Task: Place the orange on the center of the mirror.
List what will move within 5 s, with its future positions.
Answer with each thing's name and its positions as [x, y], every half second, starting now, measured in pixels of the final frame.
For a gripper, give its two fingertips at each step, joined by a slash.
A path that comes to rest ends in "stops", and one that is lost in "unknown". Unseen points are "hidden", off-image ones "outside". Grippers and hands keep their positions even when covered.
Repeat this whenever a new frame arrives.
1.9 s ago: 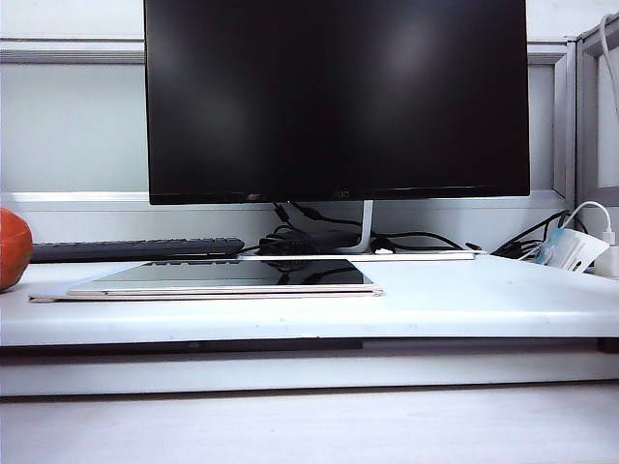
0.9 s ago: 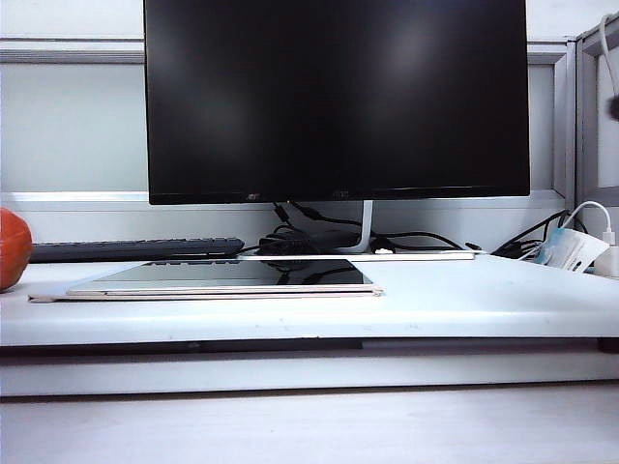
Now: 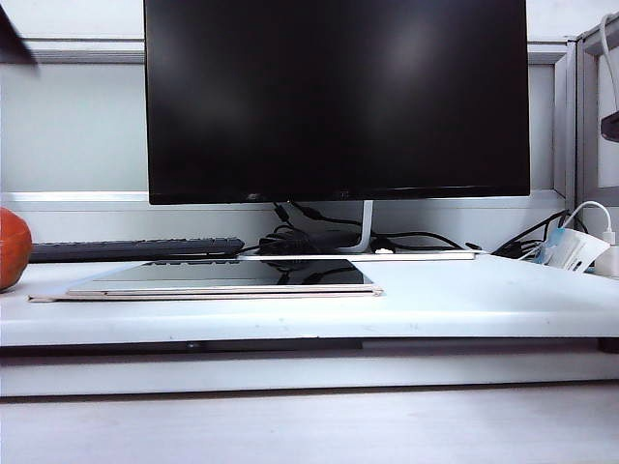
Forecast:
orange: [0, 249] [0, 249] [53, 182] [140, 112] [222, 198] [230, 232] [235, 231] [240, 230] [206, 231] [171, 234] [182, 233]
robot's left gripper: outside/[16, 27] outside/[32, 211] outside/[5, 247] [134, 103]/[165, 64] [231, 240]/[272, 217] [223, 252]/[268, 234] [214, 263]/[274, 239] [231, 215]/[286, 180] [228, 77]/[260, 44] outside [94, 27]/[112, 20]

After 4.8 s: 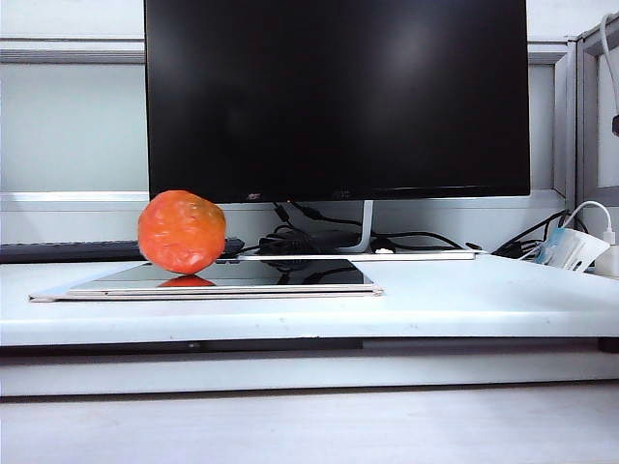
orange: [182, 232] [181, 234] [176, 235] [193, 230] [209, 226] [223, 231] [232, 232] [240, 231] [231, 233] stops
robot's left gripper: outside [161, 169]/[223, 154] [178, 248]/[236, 238] [203, 177]/[251, 165] [217, 237]/[265, 225] [230, 246]/[277, 232] [233, 250]/[286, 234] [233, 223]/[289, 203] [209, 99]/[251, 81] outside outside

